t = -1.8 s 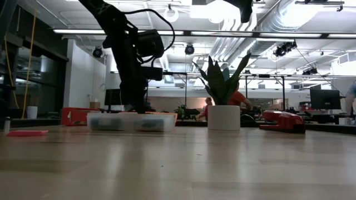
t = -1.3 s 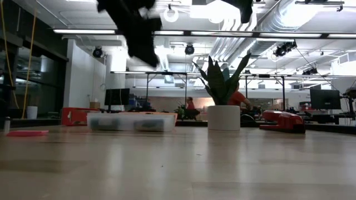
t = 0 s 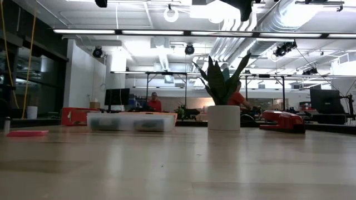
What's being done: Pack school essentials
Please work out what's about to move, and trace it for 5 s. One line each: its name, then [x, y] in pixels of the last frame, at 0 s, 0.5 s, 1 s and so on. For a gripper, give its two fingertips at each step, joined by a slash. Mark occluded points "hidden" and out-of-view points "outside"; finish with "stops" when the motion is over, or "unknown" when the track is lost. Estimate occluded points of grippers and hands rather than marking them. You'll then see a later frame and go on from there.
pink highlighter: [27, 133] [27, 133] [27, 133] [27, 133] [27, 133] [29, 128] [42, 107] hidden hidden hidden [138, 99]
robot's left gripper: outside outside [72, 81]/[63, 71] [47, 121]/[30, 122] [36, 137]/[19, 141] [30, 138]/[24, 139] [67, 89]/[62, 86] outside outside [149, 27]/[150, 24] [140, 105]/[141, 105]

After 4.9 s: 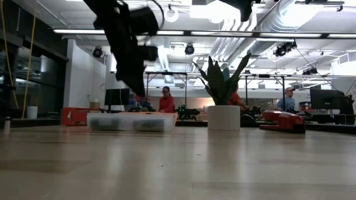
pink highlighter: [140, 97] [132, 109] [128, 116] [127, 123] stops
robot's left gripper: [142, 96]/[144, 95] [134, 111]/[136, 111] [129, 112]/[134, 111] [127, 112]/[135, 111] [147, 67]/[155, 60] outside outside outside outside [90, 26]/[90, 26] [90, 52]/[90, 52]
robot's right gripper: outside outside outside/[214, 1] outside/[214, 1] outside/[214, 1] outside/[214, 1] outside/[214, 1] outside outside/[214, 4] outside/[214, 6] outside/[216, 2]

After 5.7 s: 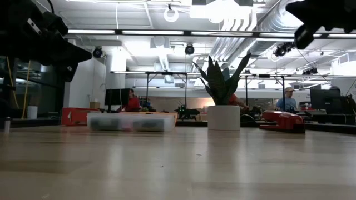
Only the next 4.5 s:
robot's right gripper: [284, 8]/[284, 8] [286, 28]/[286, 28] [281, 49]/[281, 49] stops

